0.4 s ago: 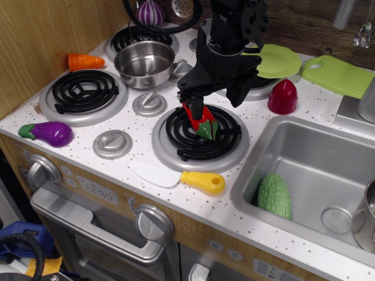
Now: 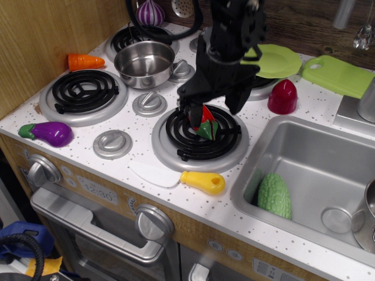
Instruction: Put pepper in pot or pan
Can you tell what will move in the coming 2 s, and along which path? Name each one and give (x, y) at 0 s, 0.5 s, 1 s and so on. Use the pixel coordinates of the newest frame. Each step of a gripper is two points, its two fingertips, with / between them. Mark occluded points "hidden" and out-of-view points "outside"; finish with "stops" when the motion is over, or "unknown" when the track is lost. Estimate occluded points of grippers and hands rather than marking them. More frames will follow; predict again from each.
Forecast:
red pepper with green stem: (202, 121) (200, 118) (190, 107) (180, 95) (174, 88)
black robot gripper: (195, 126)/(234, 114) (187, 127)/(224, 114) (178, 116)/(211, 106) (169, 105)/(198, 97) (163, 99)/(190, 92)

